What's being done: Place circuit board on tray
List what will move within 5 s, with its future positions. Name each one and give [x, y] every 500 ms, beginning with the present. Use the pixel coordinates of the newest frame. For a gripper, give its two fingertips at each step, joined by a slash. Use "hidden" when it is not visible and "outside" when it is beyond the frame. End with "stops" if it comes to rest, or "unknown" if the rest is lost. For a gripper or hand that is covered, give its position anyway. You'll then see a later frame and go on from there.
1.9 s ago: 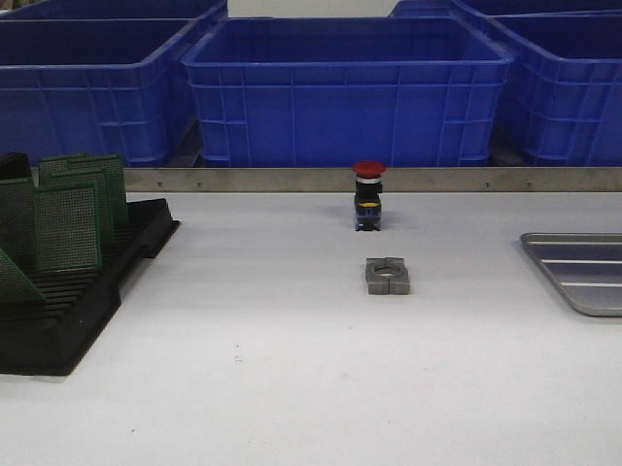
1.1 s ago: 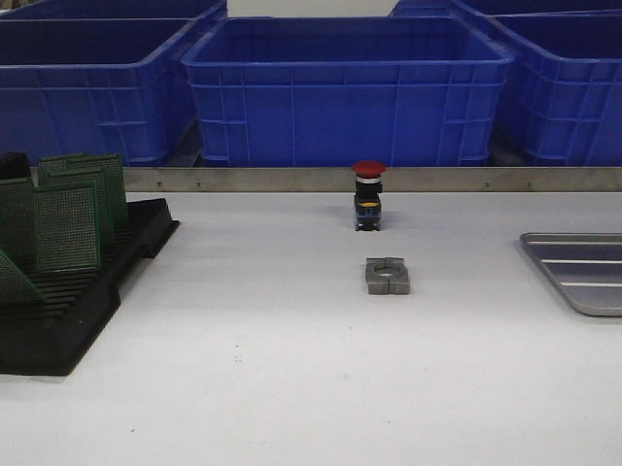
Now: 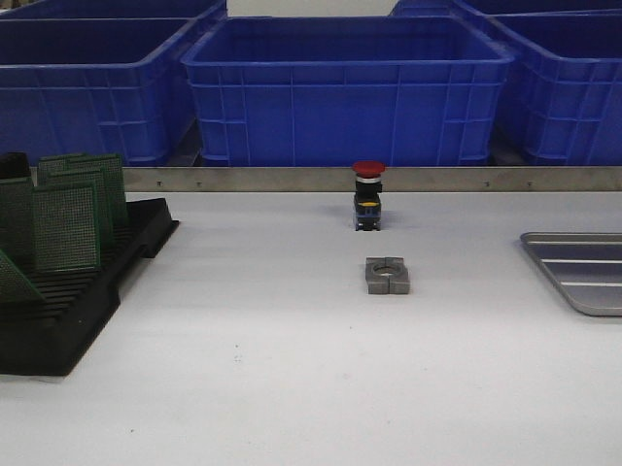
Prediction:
green perforated circuit board: [6, 280] [6, 280] [6, 274] [21, 240] [115, 199] [253, 187] [309, 182] [309, 182] [309, 182] [309, 182] [306, 188]
robot's left gripper: outside outside outside outside [97, 168]/[97, 168] [261, 162]/[262, 162] [273, 164]/[274, 164] stops
robot's right gripper: outside outside outside outside outside outside outside outside [515, 149]/[525, 120] [401, 151]/[408, 131] [381, 193]/[381, 189]

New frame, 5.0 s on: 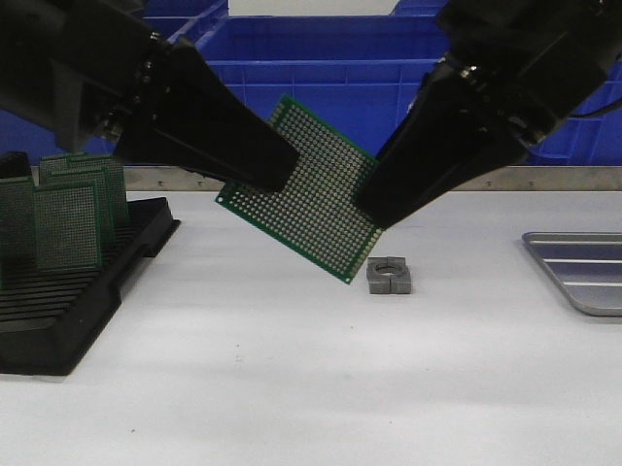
green perforated circuit board: [306, 188] [302, 193] [399, 211] [497, 228] [594, 246] [595, 278] stops
green perforated circuit board: [67, 227] [67, 227] [67, 227] [67, 227] [67, 227] [67, 227] [67, 227] [67, 227] [65, 227] [56, 219] [107, 161]
robot's left gripper: [275, 165]/[276, 165] [269, 167]/[278, 166] [218, 105]/[252, 92] [203, 90]/[237, 77] [203, 90]/[237, 77] [149, 70]/[168, 106] [43, 96]/[40, 155] [54, 131]/[47, 176] [70, 190]/[60, 229] [55, 222]/[54, 225] [88, 151]/[88, 151]
robot's right gripper: [381, 193]/[381, 189] [385, 199]/[385, 198] [436, 173]/[436, 173] [617, 175]/[618, 175] outside outside outside outside outside outside outside

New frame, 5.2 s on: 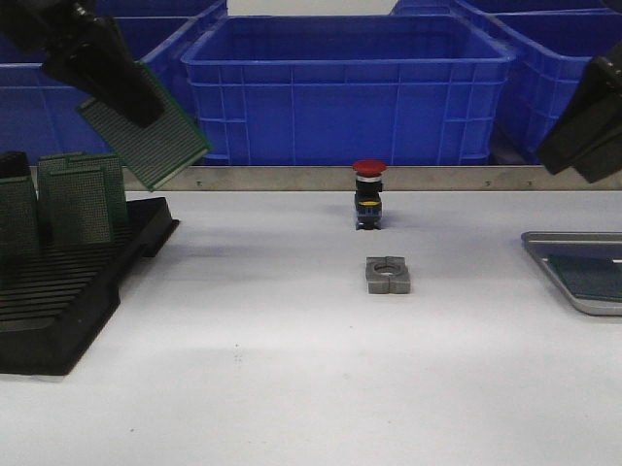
green perforated circuit board: [144, 126] [245, 127] [297, 130] [301, 129] [418, 147] [610, 178] [606, 256] [605, 272] stops
robot's left gripper: [146, 111]/[146, 111] [247, 102]/[247, 102] [302, 111]/[302, 111] [304, 109]/[304, 112] [275, 44]/[275, 48] [274, 43]/[274, 47] [274, 41]/[274, 46] [203, 29]/[200, 40] [104, 51]/[108, 53] outside outside
robot's right gripper: [564, 156]/[598, 169] [415, 192]/[424, 181] [327, 158]/[340, 153] [324, 151]/[325, 151] [394, 166]/[394, 166] [616, 192]/[617, 192] outside outside outside outside outside

